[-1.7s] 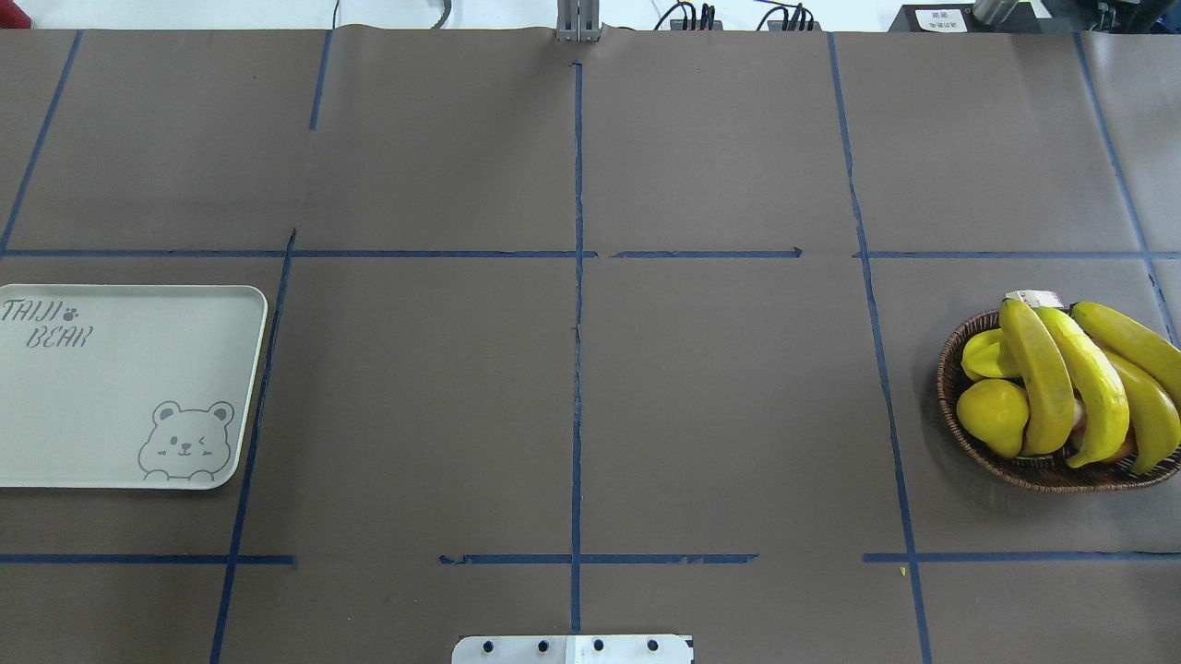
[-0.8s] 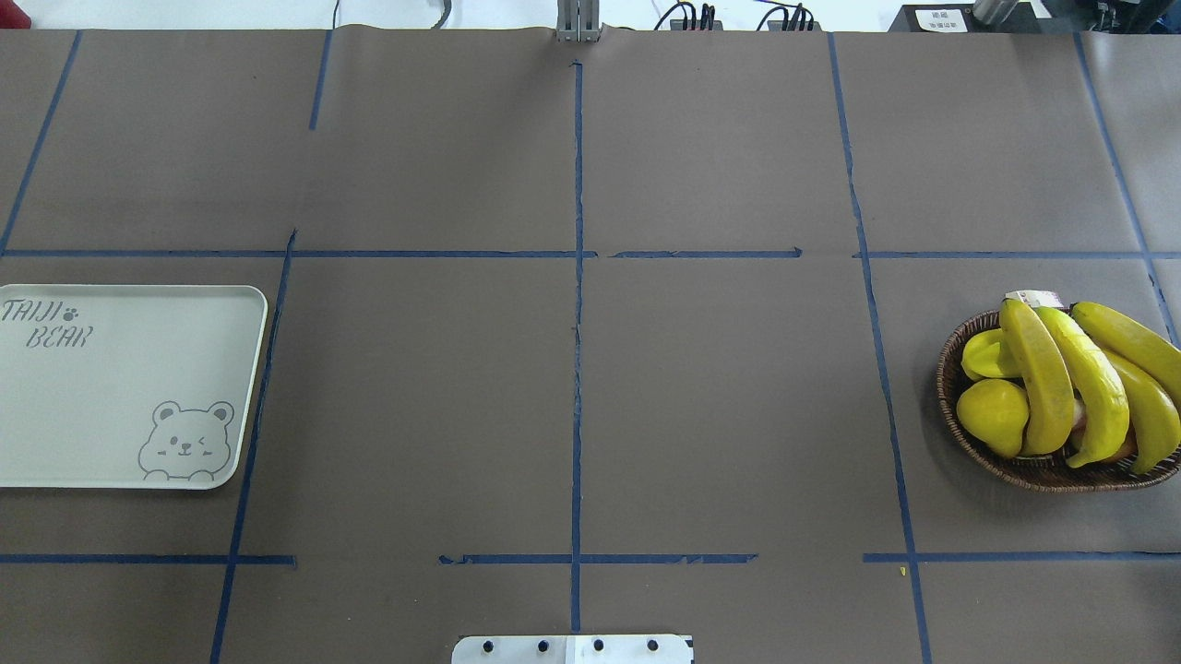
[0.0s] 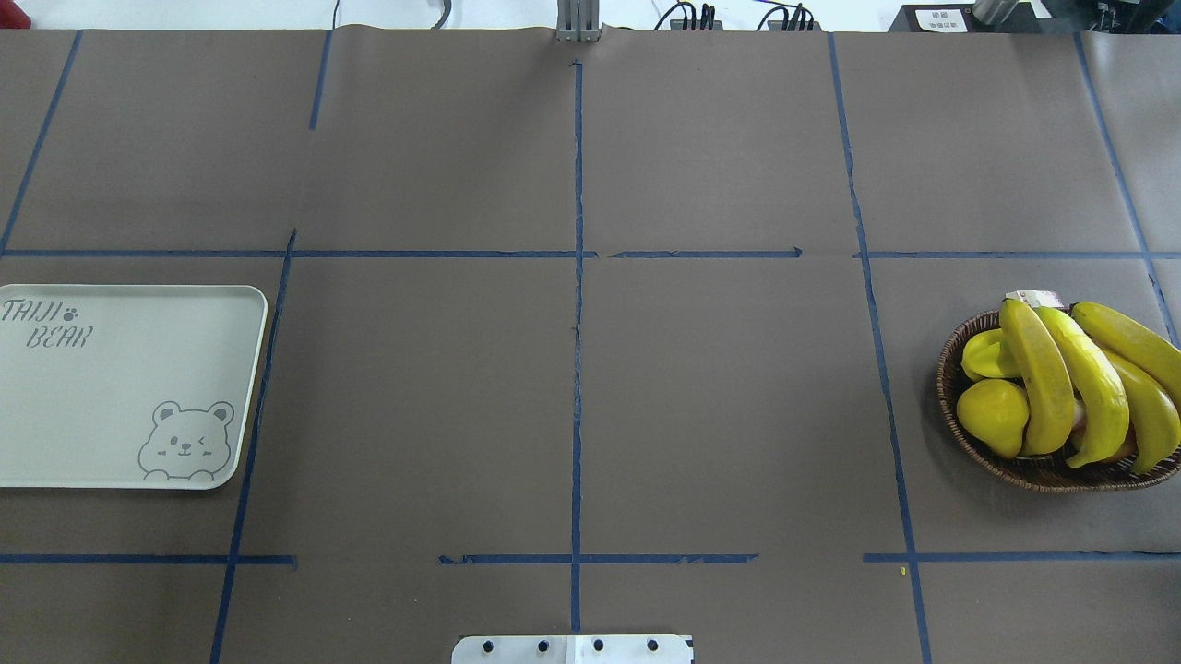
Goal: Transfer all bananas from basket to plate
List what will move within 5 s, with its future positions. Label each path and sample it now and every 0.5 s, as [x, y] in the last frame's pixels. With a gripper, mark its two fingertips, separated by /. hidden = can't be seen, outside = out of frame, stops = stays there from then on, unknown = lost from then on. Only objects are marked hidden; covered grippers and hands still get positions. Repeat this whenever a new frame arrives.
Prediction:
yellow banana: [1133, 343] [1132, 342] [1130, 341] [1127, 339] [1131, 322] [1140, 278] [1150, 215] [1084, 207] [976, 218] [836, 242] [732, 272]
robot's left gripper: outside outside outside outside outside outside outside outside outside outside/[37, 244] [114, 230]/[167, 213]
robot's right gripper: outside [1179, 410]/outside [1175, 403]/outside [1174, 397]/outside [1176, 391]/outside outside outside [1125, 270]/[1147, 258] [973, 267]/[995, 259] [830, 296]/[853, 291] [708, 334]/[731, 331]

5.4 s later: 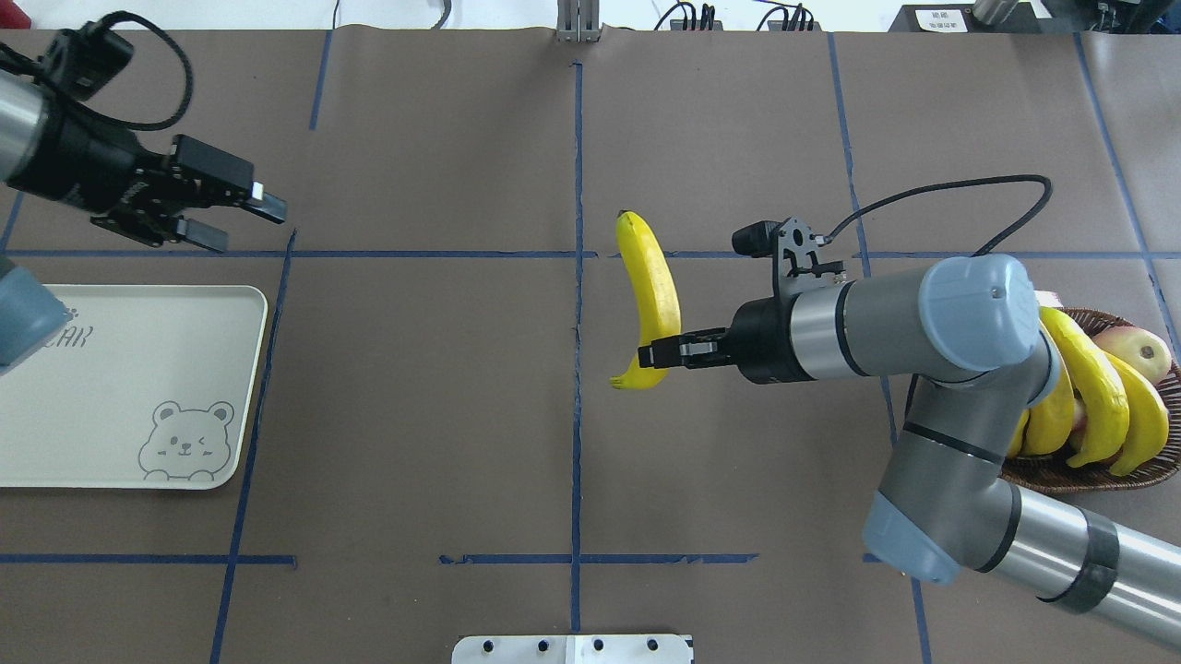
yellow banana: [650, 299] [568, 314] [514, 319] [492, 325] [483, 326] [482, 326] [465, 326] [348, 316] [185, 323] [44, 353] [14, 363]
robot's left gripper: [264, 249]/[320, 220] [393, 283]/[453, 254] [445, 302]/[507, 273] [463, 316]/[525, 290] [483, 315]/[520, 300] [491, 312]/[512, 302] [466, 308]/[487, 299] [332, 279]/[352, 268] [165, 293]/[185, 280] [49, 328]/[71, 315] [6, 338]/[29, 326]
robot's right gripper: [619, 363]/[642, 361] [550, 377]/[575, 376] [488, 381]/[516, 382] [467, 387]/[496, 388] [458, 386]/[488, 387] [445, 383]/[490, 385] [442, 370]/[516, 376] [519, 343]/[595, 354] [650, 331]/[728, 338] [784, 322]/[860, 318] [888, 313]/[960, 300]

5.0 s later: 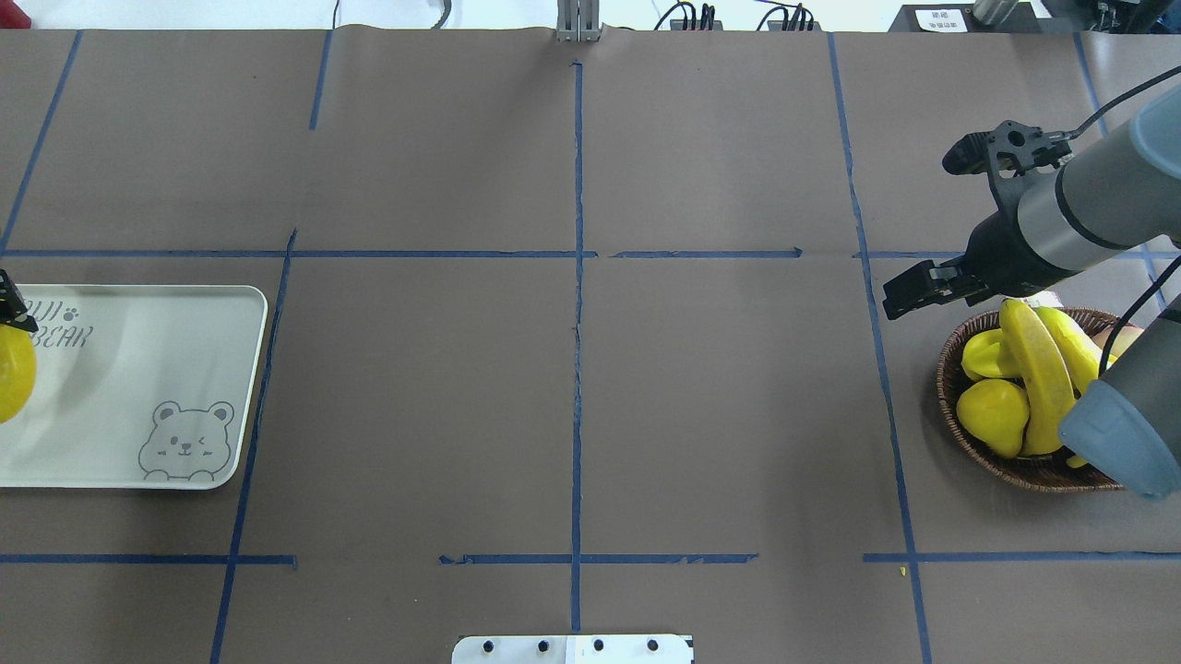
yellow banana: [1039, 374] [1039, 374] [1039, 374] [1039, 374] [1039, 374] [1039, 374] [1039, 374] [1039, 374] [1040, 371] [1029, 349] [970, 329]
robot's left gripper: [4, 338]/[28, 326] outside/[6, 305] outside/[6, 276] outside/[14, 274] outside/[14, 276] outside/[14, 277] outside/[14, 278] outside/[14, 278] outside/[15, 277] outside/[21, 272] [11, 284]/[70, 272]
robot's right gripper: [889, 313]/[962, 300] [919, 320]/[991, 305] [998, 348]/[1071, 329] [1036, 359]/[1110, 345] [1011, 390]/[1076, 378] [1025, 411]/[1090, 396] [1026, 413]/[1075, 401] [1026, 419]/[1064, 409] [1027, 413]/[1058, 405] [1025, 390]/[1057, 383] [962, 363]/[992, 356]

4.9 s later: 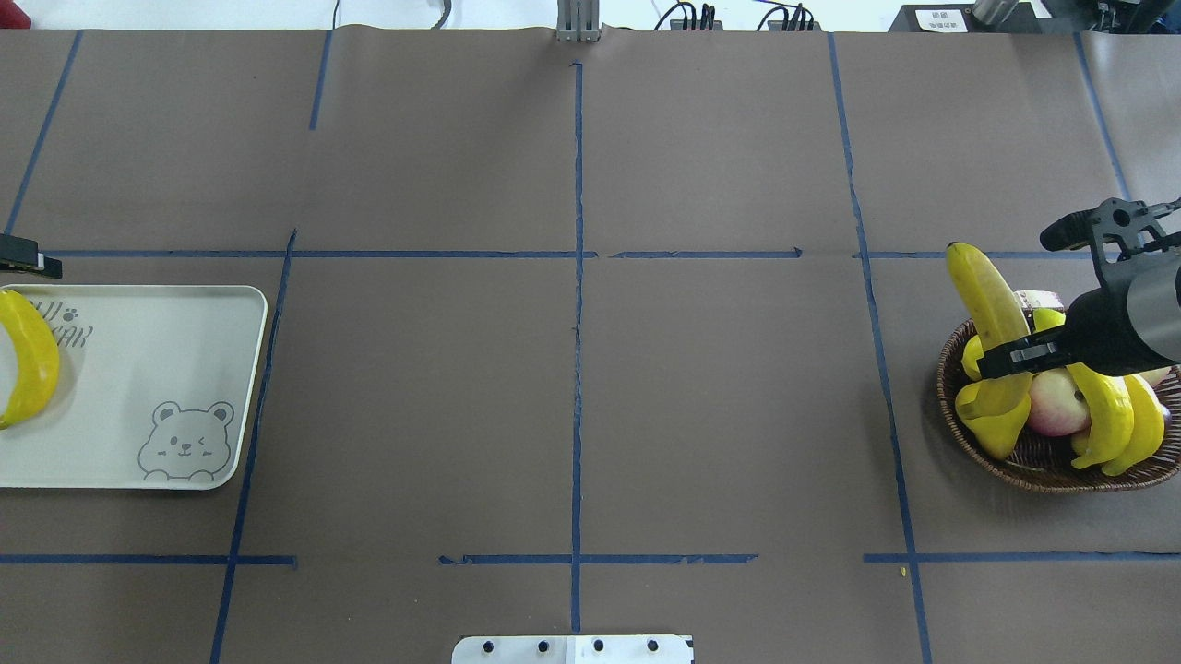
yellow banana: [997, 330] [888, 325] [757, 343] [650, 366] [582, 379] [520, 376] [499, 375] [496, 374] [495, 374] [473, 369] [364, 328]
robot's left gripper: outside/[56, 271] [79, 277]/[128, 267] [168, 280]/[213, 262] [290, 287]/[335, 258] [397, 304]/[445, 271] [458, 325]/[510, 292] [492, 355]/[539, 328] [512, 352]/[534, 340] [511, 351]/[530, 341] [488, 344]/[506, 334] [375, 294]/[393, 280]
robot's right gripper: [980, 369]/[1011, 362] [872, 357]/[901, 353] [737, 377]/[764, 377] [599, 415]/[626, 414] [534, 425]/[562, 424] [485, 417]/[515, 417] [469, 414]/[500, 414] [467, 413]/[499, 413] [455, 410]/[520, 410] [482, 395]/[555, 398] [582, 374]/[657, 379]

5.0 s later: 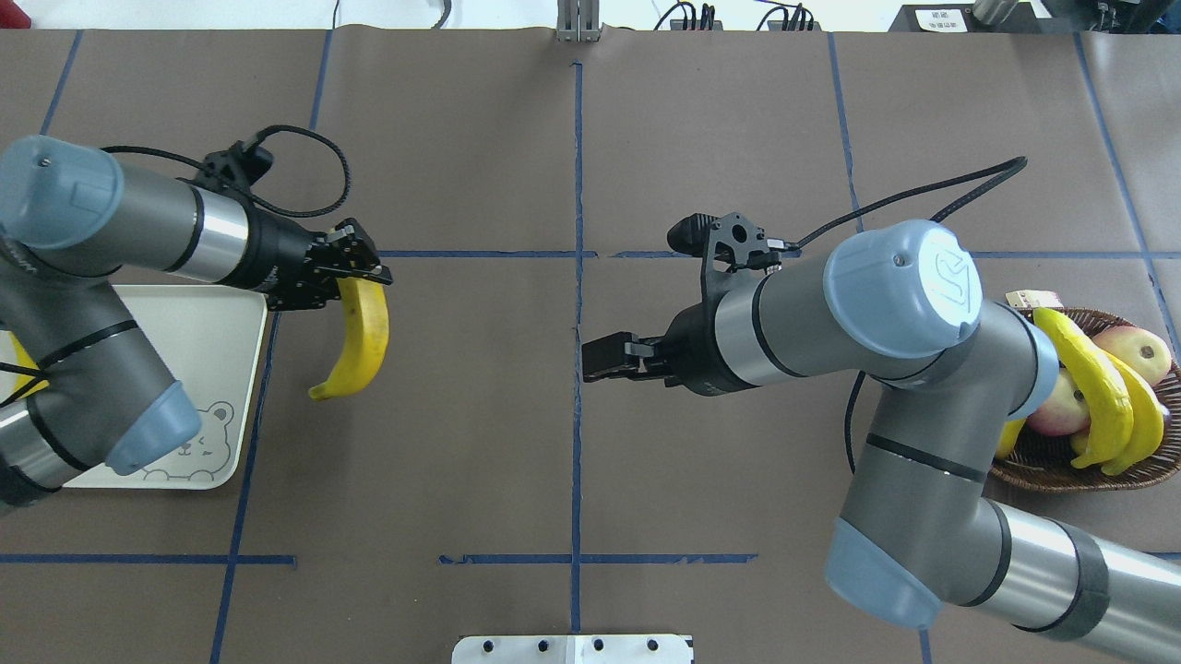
yellow banana: [360, 326] [257, 333] [111, 350] [76, 351] [71, 353] stops
robot's left gripper: [368, 294]/[387, 280] [204, 306]/[223, 290] [104, 323]/[122, 306] [46, 312]/[66, 295] [26, 317]/[64, 286] [29, 310]/[85, 263] [66, 306]/[122, 261] [87, 317]/[145, 274] [93, 319]/[151, 276] [100, 324]/[157, 281] [101, 325]/[159, 282]
robot's right gripper: [586, 373]/[660, 378] [666, 353]/[740, 349] [737, 336]/[808, 327] [750, 333]/[821, 323] [753, 331]/[824, 321] [815, 334]/[885, 322] [953, 381]/[1019, 359] [1033, 404]/[1099, 379] [1061, 419]/[1126, 392] [1066, 423]/[1131, 397] [1052, 415]/[1114, 390]

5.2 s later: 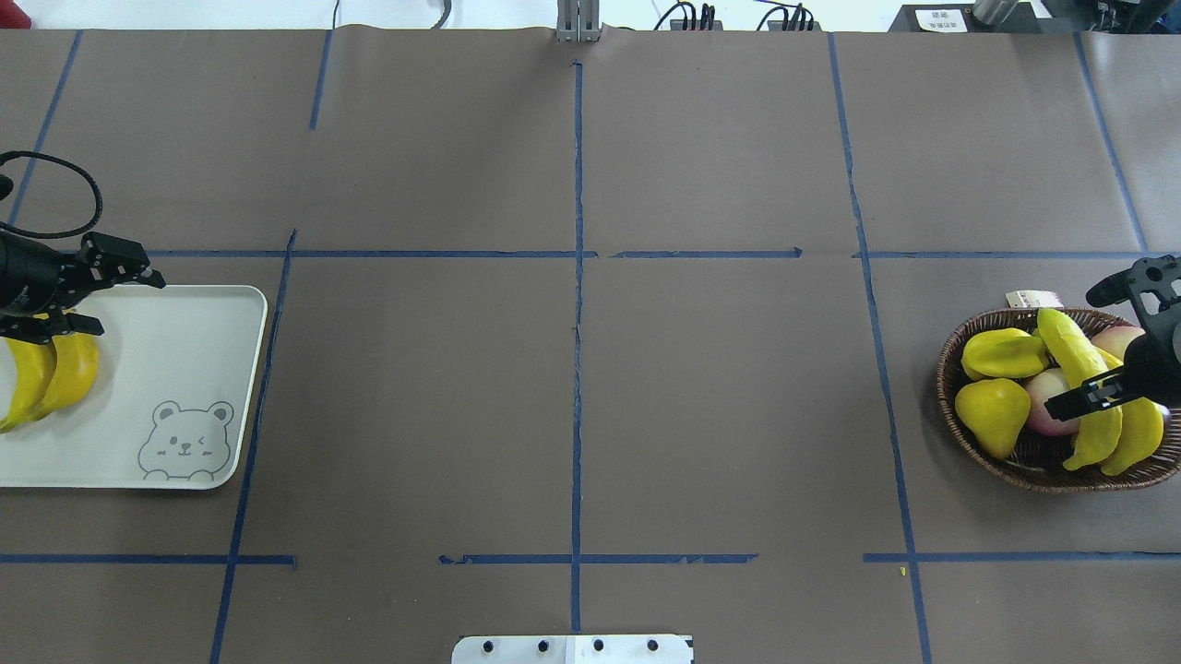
bright yellow banana: [1087, 386] [1077, 387] [1082, 378] [1086, 364] [1041, 352] [933, 345] [825, 338] [713, 356] [597, 373] [575, 374] [561, 374]
robot's left gripper: [101, 325]/[159, 282] [102, 326]/[160, 283] [103, 326]/[161, 283] [113, 323]/[170, 281] [186, 295]/[241, 256] [307, 280]/[361, 247] [384, 274]/[439, 244] [450, 285]/[508, 255] [511, 308]/[571, 277] [522, 324]/[581, 295] [537, 334]/[589, 309]
robot's right gripper: [1049, 412]/[1106, 389] [1051, 409]/[1090, 393] [1060, 408]/[1087, 397] [1077, 392]/[1104, 382] [1042, 368]/[1066, 358] [928, 342]/[951, 336] [809, 356]/[832, 352] [663, 386]/[689, 384] [567, 400]/[595, 398] [540, 398]/[569, 396] [532, 397]/[560, 395]

